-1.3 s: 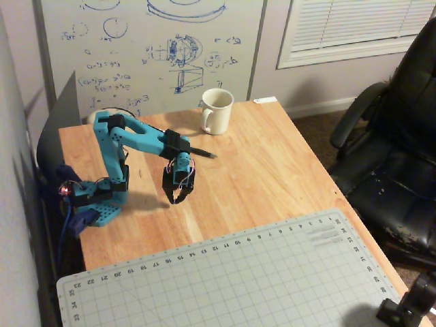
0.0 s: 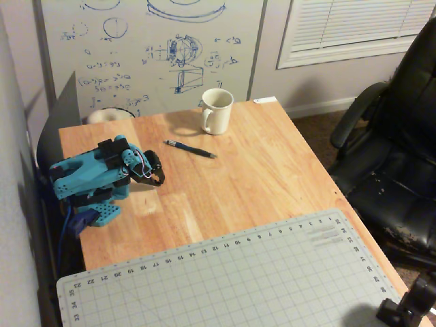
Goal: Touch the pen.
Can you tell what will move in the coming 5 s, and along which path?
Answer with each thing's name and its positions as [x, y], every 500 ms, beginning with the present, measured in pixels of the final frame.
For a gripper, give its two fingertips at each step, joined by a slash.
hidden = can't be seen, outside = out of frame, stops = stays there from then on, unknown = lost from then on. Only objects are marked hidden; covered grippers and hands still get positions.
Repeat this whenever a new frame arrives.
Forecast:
black robot gripper: [159, 185]/[162, 183] [162, 176]/[165, 174] [168, 165]/[171, 162] [182, 145]/[184, 142] [191, 133]/[193, 131] [194, 134]/[196, 132] [194, 143]/[196, 141] [194, 147]/[196, 145] stops

